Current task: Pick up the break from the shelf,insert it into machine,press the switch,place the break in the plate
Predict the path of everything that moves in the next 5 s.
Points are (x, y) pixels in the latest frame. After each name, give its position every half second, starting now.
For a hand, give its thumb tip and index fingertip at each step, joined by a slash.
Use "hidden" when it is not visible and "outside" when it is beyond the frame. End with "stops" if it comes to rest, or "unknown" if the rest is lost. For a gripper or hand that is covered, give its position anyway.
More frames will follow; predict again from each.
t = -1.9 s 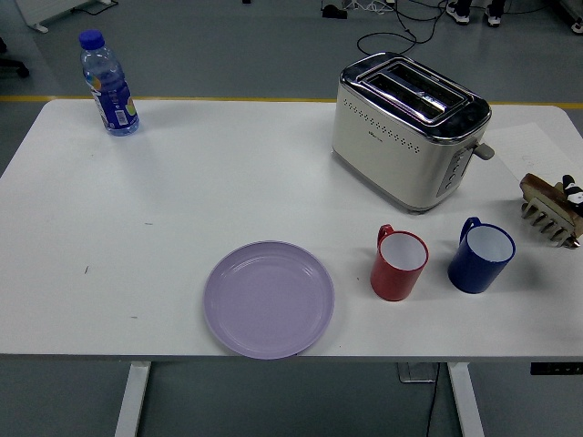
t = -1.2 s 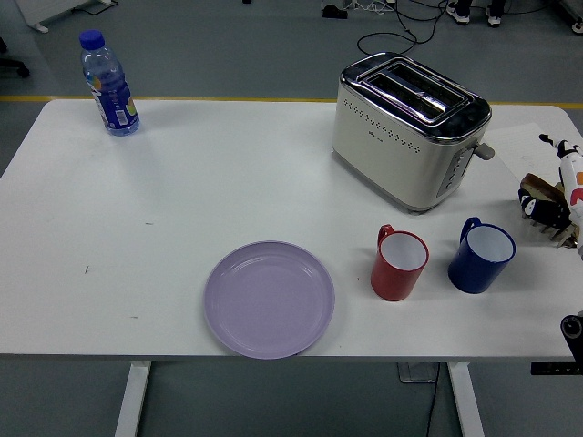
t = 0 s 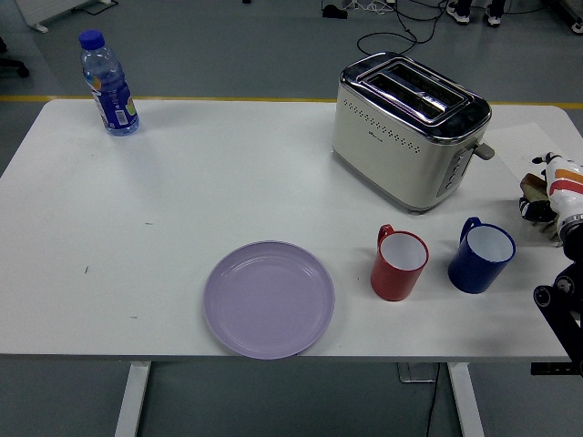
slice of bread: (552, 204) (552, 204) (551, 204) (553, 199) (558, 176) (574, 76) (507, 32) (438, 39) (423, 56) (414, 70) (414, 80)
white and black robot hand: (523, 200)/(534, 161) (534, 206)/(539, 174) (536, 201)/(541, 175) (548, 190)/(551, 169) (573, 154)/(578, 133) outside (529, 3)/(536, 0) (454, 7)/(459, 2) (436, 27)/(440, 10) (425, 44)/(429, 19) (422, 56)/(424, 30)

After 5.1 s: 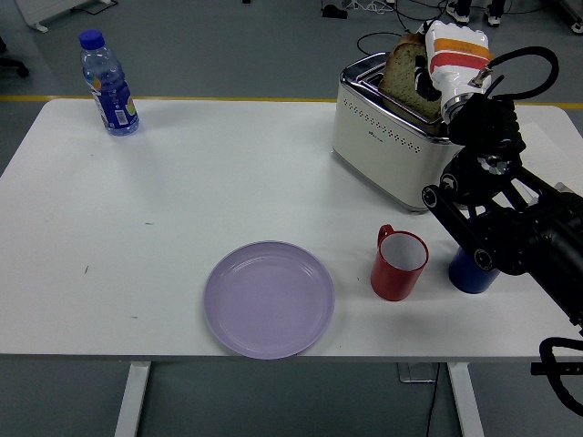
slice of bread: (414, 82) (406, 97) (408, 97) (408, 97) (408, 97) (408, 97) (408, 99) (407, 106) (405, 112) (407, 96) (407, 96)
grey toaster lever: hidden hidden (484, 153) (484, 153) (484, 153) (484, 153) (483, 154) (479, 161) (476, 166) (484, 151) (484, 151)
white and black robot hand: (420, 58)/(422, 33) (414, 68)/(423, 4) (478, 52)/(516, 0) (534, 91)/(533, 61) (514, 146)/(506, 131) (499, 156)/(488, 144) (490, 163)/(477, 153) (491, 170)/(481, 160) (495, 178)/(484, 168) (524, 174)/(517, 163) (547, 155)/(553, 130)

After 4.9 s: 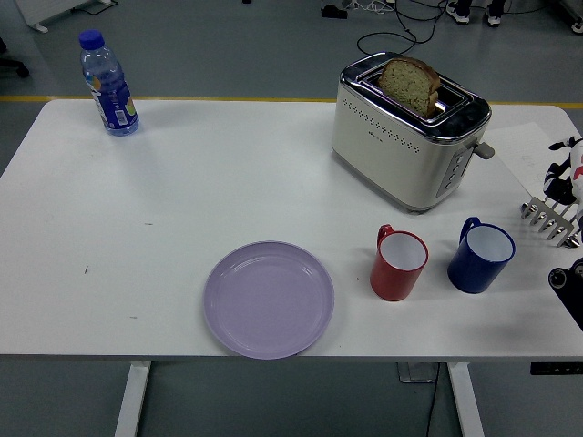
slice of bread: (407, 96) (407, 96) (407, 96) (407, 96) (407, 96) (407, 96) (407, 96) (407, 95) (405, 94) (391, 65) (401, 18)
white and black robot hand: (554, 166)/(551, 147) (511, 109)/(543, 61) (435, 63)/(459, 5) (381, 85)/(391, 30) (384, 96)/(393, 45) (405, 79)/(416, 33) (408, 82)/(420, 45) (401, 87)/(411, 55) (404, 75)/(407, 51) (385, 36)/(387, 14) (413, 5)/(417, 1)

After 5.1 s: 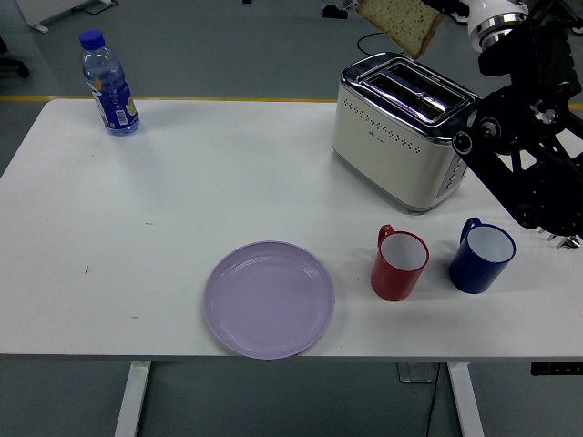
slice of bread: (404, 8) (341, 94) (287, 203) (267, 267) (258, 293) (259, 285) (263, 290) stops
white and black robot hand: (422, 0)/(426, 0) (361, 56)/(368, 46) (304, 163)/(309, 142) (281, 229)/(287, 210) (275, 255)/(280, 237) (273, 253)/(276, 230) (272, 245)/(270, 213) (283, 178)/(285, 132) (426, 75)/(423, 39) (563, 89)/(576, 72) outside

